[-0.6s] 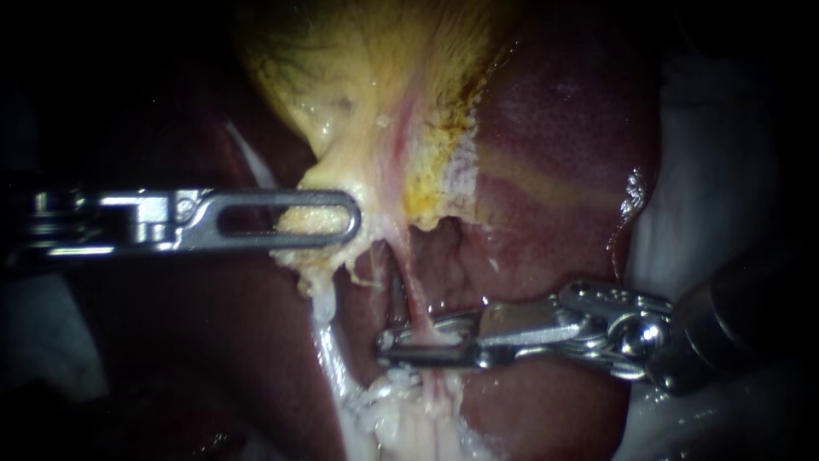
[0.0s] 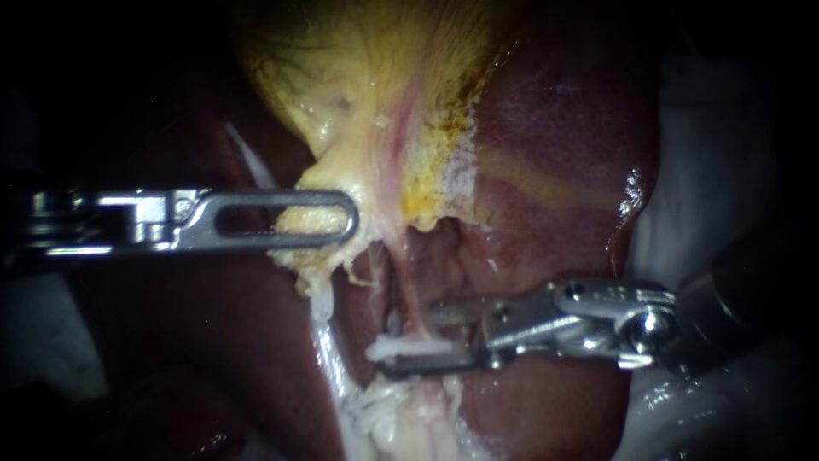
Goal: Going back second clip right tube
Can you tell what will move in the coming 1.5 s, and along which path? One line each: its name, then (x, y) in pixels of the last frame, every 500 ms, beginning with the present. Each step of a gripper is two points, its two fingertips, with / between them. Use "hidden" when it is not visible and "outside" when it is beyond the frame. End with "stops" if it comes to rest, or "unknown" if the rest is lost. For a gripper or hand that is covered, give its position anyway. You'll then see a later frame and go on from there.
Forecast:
right gripper: (392, 319)/(380, 369) (438, 277)/(433, 354) (483, 233)/(487, 318) (489, 224)/(493, 309)

